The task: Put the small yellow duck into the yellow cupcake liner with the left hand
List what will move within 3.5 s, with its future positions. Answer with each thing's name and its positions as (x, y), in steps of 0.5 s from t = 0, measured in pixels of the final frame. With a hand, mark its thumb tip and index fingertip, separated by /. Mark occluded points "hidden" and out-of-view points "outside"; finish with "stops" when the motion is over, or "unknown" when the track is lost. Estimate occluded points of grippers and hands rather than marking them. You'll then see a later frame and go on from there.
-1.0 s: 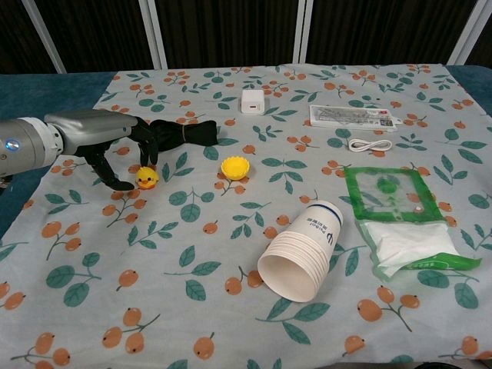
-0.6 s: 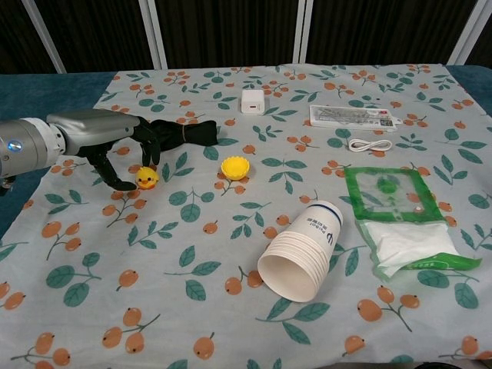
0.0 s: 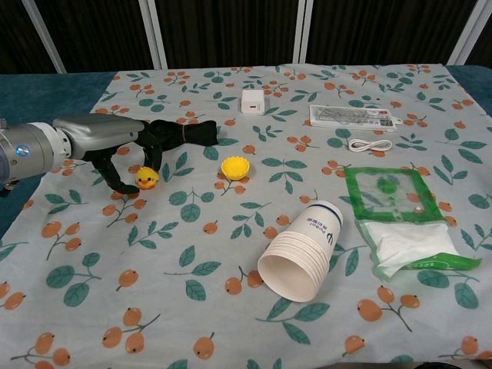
small yellow duck: (147, 178) (146, 181) (145, 169) (191, 140) (231, 150) (235, 165) stops
robot hand: (137, 190)/(156, 168) (141, 189)/(155, 176) (143, 176)/(155, 161) (189, 147)/(198, 132) (228, 158)/(242, 137) (221, 179)/(257, 129) (206, 130)/(241, 61) outside

